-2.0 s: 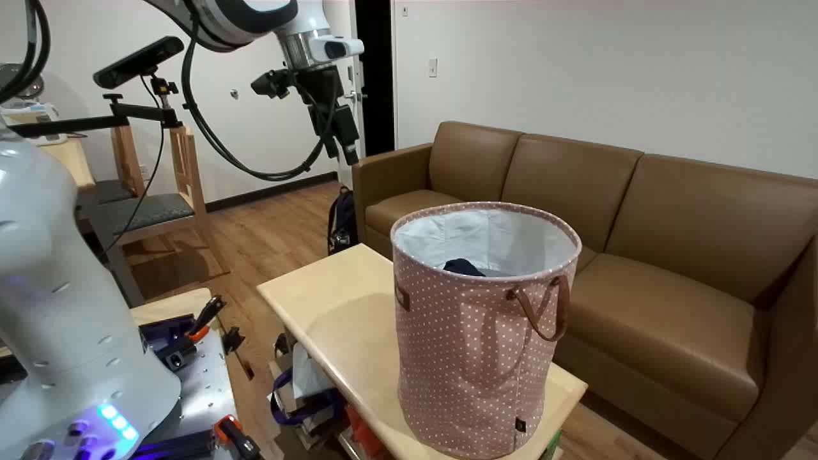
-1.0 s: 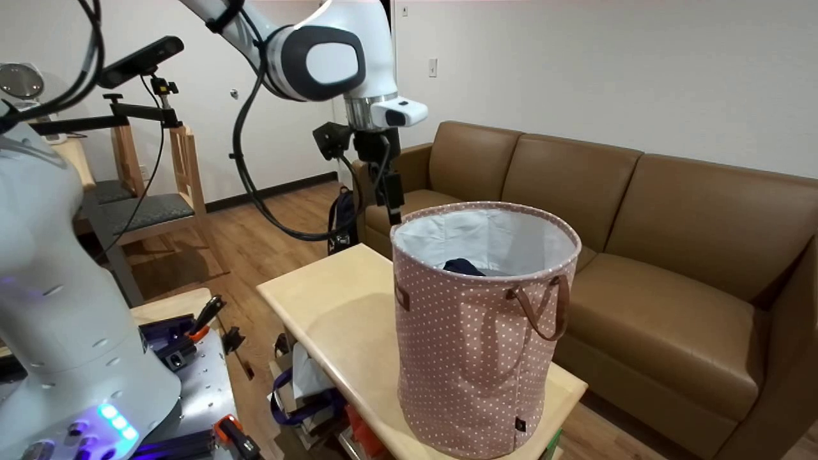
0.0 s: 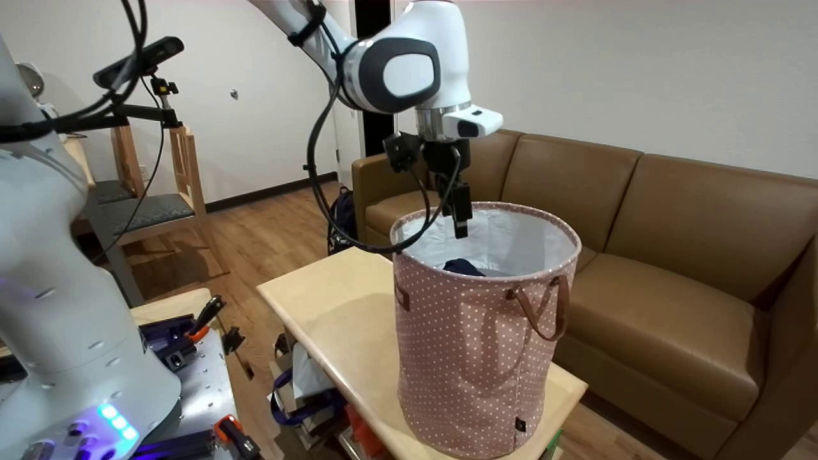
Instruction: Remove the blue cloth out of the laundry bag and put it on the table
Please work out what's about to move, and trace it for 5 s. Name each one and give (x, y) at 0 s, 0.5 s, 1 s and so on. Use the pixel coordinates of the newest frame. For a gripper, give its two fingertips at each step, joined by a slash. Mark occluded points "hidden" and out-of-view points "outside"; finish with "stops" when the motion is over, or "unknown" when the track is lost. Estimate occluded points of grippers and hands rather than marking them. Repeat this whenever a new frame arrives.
navy blue cloth: (473, 287) (473, 287) (473, 288) (473, 294) hidden hidden hidden (480, 286) (485, 269) (493, 242) (510, 174)
gripper: (461, 237)/(449, 217) (466, 243)/(453, 223) (475, 259)/(460, 236) (474, 304)/(458, 282) (476, 334)/(461, 312) (475, 335)/(466, 319) (481, 306)/(478, 302) (493, 272)/(491, 270) (495, 249)/(493, 246) (528, 222)/(525, 220) (532, 119)/(528, 120)

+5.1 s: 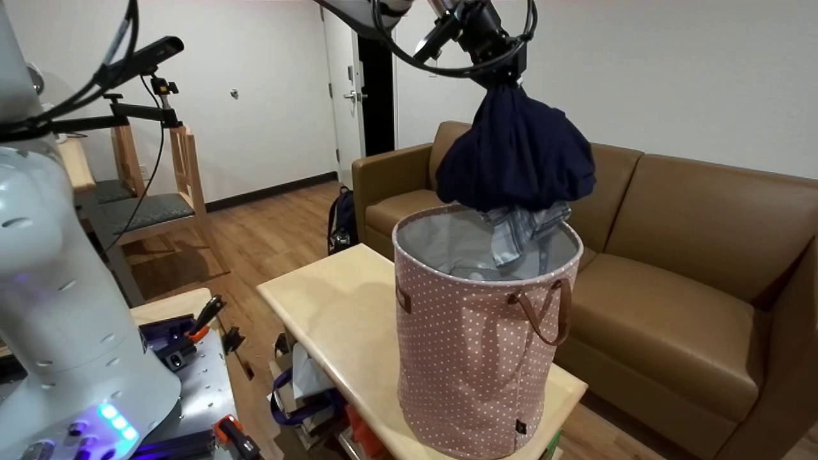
navy blue cloth: (515, 156) (498, 136) (470, 87) (420, 117) (419, 192) (407, 259) (401, 291) (398, 308) (395, 314) stops
light blue plaid cloth: (520, 227) (498, 211) (477, 157) (424, 176) (420, 217) (398, 239) (382, 268) (381, 282) (377, 293) stops
gripper: (522, 100)/(519, 102) (518, 95)/(514, 97) (466, 1)/(463, 4) (429, 66)/(426, 68) (426, 161)/(423, 162) (414, 206)/(410, 206) (393, 241)/(390, 240) (407, 255)/(404, 255) (418, 249)/(403, 246) (444, 200)/(416, 200) (468, 121)/(437, 128)

